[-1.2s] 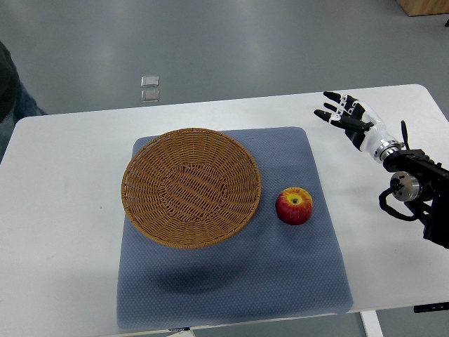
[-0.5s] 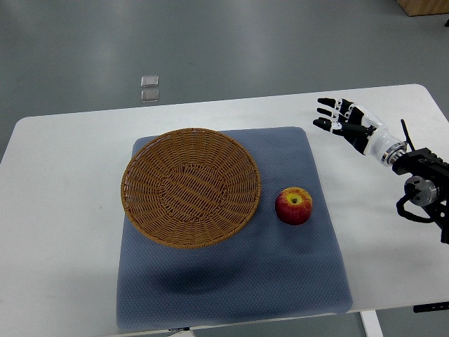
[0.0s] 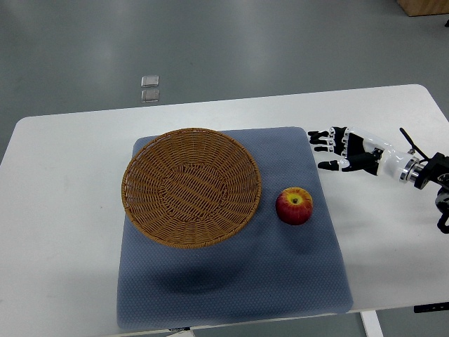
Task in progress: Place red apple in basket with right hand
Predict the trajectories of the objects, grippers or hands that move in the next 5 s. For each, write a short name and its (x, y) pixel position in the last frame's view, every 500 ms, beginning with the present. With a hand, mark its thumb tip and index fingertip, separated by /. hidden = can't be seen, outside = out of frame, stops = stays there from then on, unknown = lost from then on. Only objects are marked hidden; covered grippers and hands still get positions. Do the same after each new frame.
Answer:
red apple: (294, 206) (294, 206) (294, 206) (294, 206) (294, 201) (297, 179) (299, 157) (240, 140) (196, 171) (200, 174) (204, 173)
black and white robot hand: (319, 166)/(310, 141) (321, 191)/(306, 165) (316, 202)/(298, 171) (309, 208)/(289, 174) (303, 209)/(282, 173) (300, 189)/(282, 157) (297, 169)/(283, 142) (237, 155)/(223, 126) (193, 188)/(177, 164) (203, 164)/(188, 137) (213, 118)/(203, 85)

